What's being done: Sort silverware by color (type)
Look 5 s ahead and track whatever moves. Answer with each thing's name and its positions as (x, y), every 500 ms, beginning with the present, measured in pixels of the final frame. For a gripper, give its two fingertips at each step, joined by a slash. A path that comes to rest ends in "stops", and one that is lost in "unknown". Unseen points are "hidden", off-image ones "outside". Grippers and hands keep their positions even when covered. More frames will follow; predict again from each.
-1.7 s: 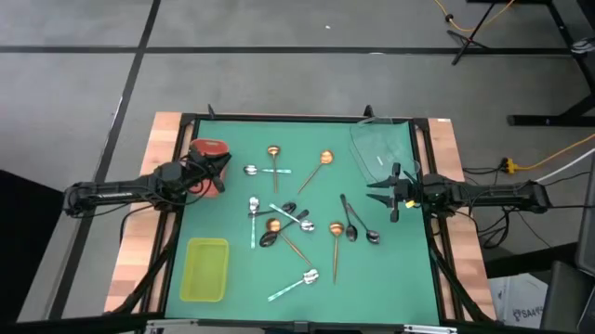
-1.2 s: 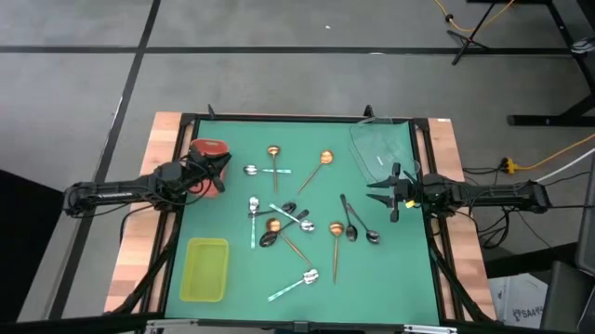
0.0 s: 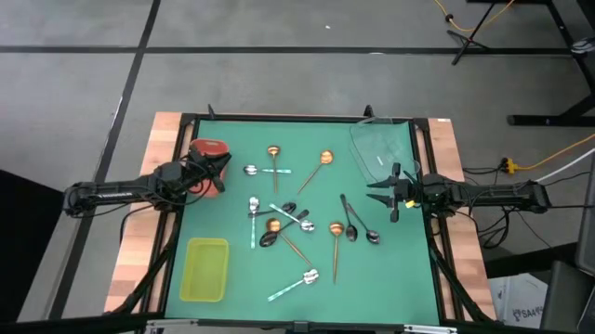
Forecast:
robot's left gripper: (230, 154)/(232, 156) (240, 179)/(240, 181) stops
robot's right gripper: (366, 195)/(367, 187) (366, 194)/(367, 187) (366, 193)/(367, 186) (366, 194)/(367, 183) (368, 192)/(368, 179) (366, 183)/(367, 170) (345, 189)/(347, 175) (334, 201)/(341, 190) (336, 207)/(345, 198) (337, 220)/(347, 212) (340, 220)/(351, 212)

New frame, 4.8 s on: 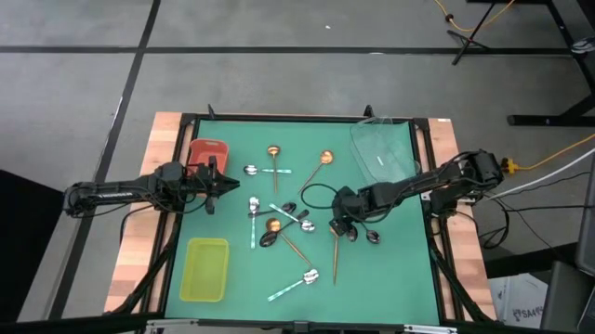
black spoon: (349, 221) (349, 221) (349, 221) (349, 221) (349, 221) (349, 221) (349, 221) (349, 220) (348, 217) (345, 212) (341, 208)
robot's right gripper: (338, 221)/(348, 213) (341, 219)/(352, 211) (339, 219)/(350, 212) (339, 221)/(350, 213) (339, 222)/(350, 214) (342, 220)/(349, 214) (343, 217)/(346, 215) (344, 215)/(344, 215) (343, 214)/(343, 214) (339, 212)/(339, 212) (337, 207)/(337, 207)

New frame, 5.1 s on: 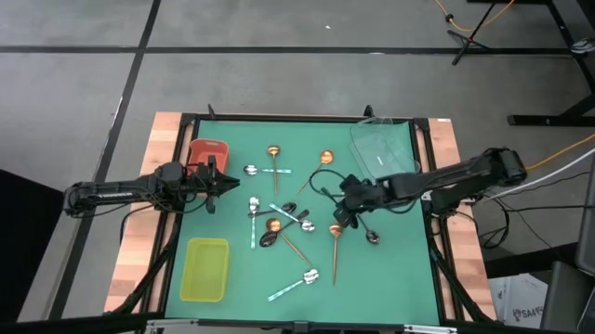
black spoon: (340, 207) (353, 189) (365, 172) (377, 154) (378, 154) (379, 153) (380, 154) (379, 156) (377, 159) stops
robot's right gripper: (337, 205)/(337, 205) (347, 193)/(347, 193) (366, 172)/(366, 172) (375, 150)/(375, 150) (381, 138)/(381, 138) (384, 141)/(384, 141) (376, 152)/(376, 152) (373, 156)/(373, 156) stops

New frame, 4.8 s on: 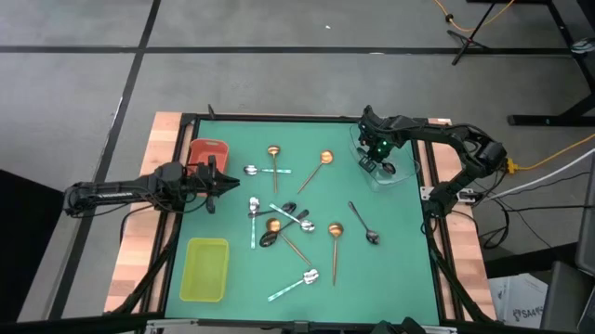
robot's right gripper: (373, 159)/(373, 159) (373, 159)/(374, 158) (372, 160)/(374, 158) (373, 159)/(375, 157) (379, 155)/(382, 152) (386, 149)/(389, 146) (372, 166)/(374, 163) (366, 189)/(368, 185) (365, 206)/(367, 203) (364, 218)/(367, 215) (364, 223)/(367, 220)

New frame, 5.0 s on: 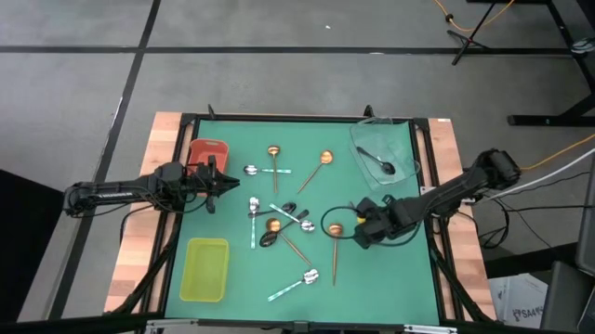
black spoon: (364, 225) (364, 225) (364, 225) (364, 225) (363, 225) (361, 224) (360, 223) (357, 220) (355, 218) (356, 201) (366, 181)
robot's right gripper: (364, 223)/(367, 220) (365, 224)/(367, 221) (364, 224)/(367, 221) (363, 225)/(366, 222) (361, 228)/(364, 225) (361, 228)/(363, 226) (362, 227)/(362, 226) (357, 227)/(357, 227) (359, 219)/(359, 219) (361, 203)/(361, 202) (372, 186)/(372, 186)

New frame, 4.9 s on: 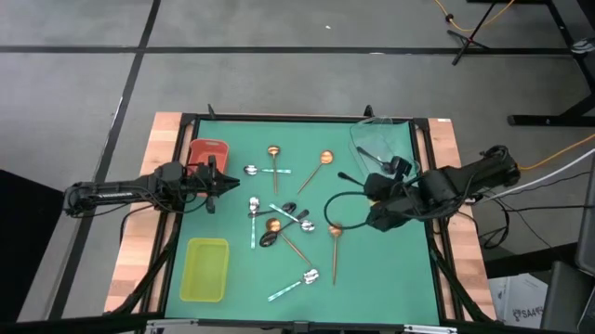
black spoon: (363, 186) (377, 160) (380, 152) (383, 145) (386, 137) (384, 146) (381, 150) (379, 155) (378, 159) stops
robot's right gripper: (370, 189)/(370, 189) (382, 162)/(382, 162) (396, 133)/(396, 133) (405, 123)/(405, 123) (388, 139)/(388, 139) (385, 147)/(385, 147) (382, 151)/(382, 151) (380, 156)/(380, 156) (382, 161)/(382, 161) stops

